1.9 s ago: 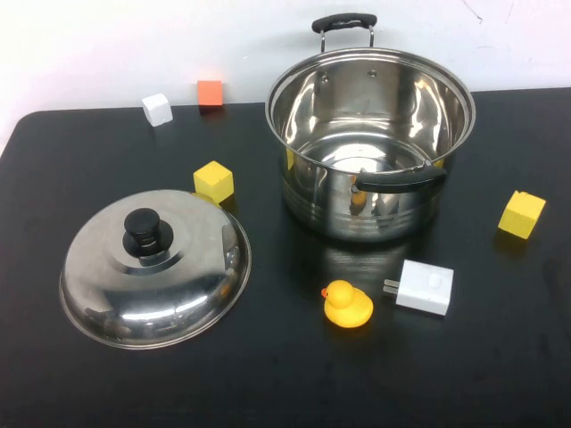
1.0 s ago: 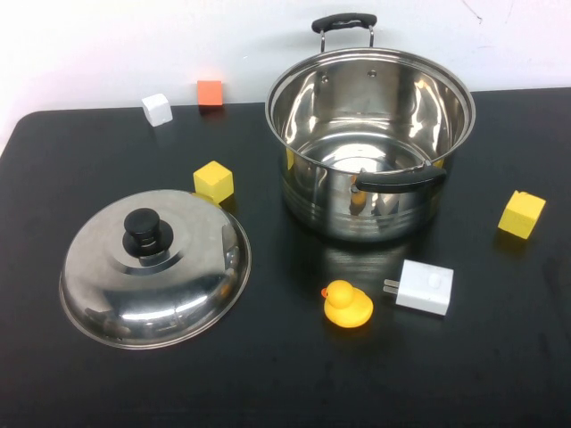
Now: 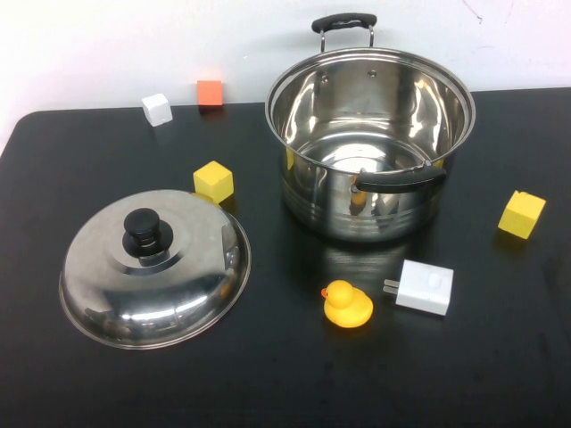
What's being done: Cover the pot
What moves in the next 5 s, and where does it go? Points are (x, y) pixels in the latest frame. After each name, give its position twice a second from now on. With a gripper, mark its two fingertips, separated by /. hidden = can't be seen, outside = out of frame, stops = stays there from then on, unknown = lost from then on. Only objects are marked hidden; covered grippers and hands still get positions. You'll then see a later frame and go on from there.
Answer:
steel pot lid with black knob: (154, 267) (154, 267) (154, 267) (154, 267) (154, 267) (153, 266) (148, 213) (201, 53) (293, 76) (368, 95) (367, 101)
yellow cube: (213, 183) (213, 183) (213, 183) (213, 183) (213, 183) (213, 182) (208, 172) (209, 157) stops
robot's left gripper: outside outside outside (34, 166)/(76, 166) (117, 196)/(164, 208) (145, 209)/(171, 217) (119, 156)/(148, 157) outside (404, 11)/(435, 25) (397, 35)/(426, 48) (397, 47)/(426, 58)

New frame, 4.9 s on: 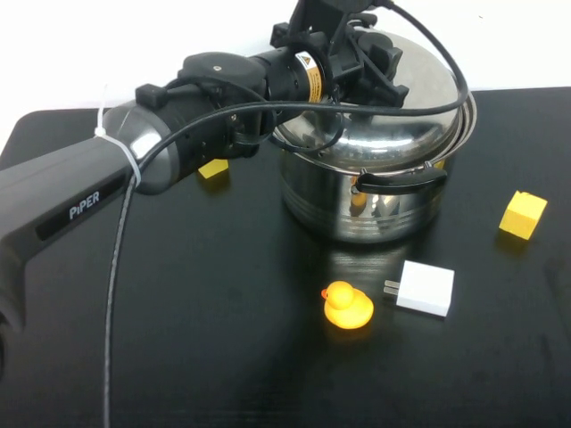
robot's left gripper: (397, 46)/(425, 58) (398, 46)/(427, 56) (399, 48)/(429, 57) (392, 48)/(426, 55) (376, 37)/(423, 51) outside outside (96, 15)/(96, 15) outside outside outside

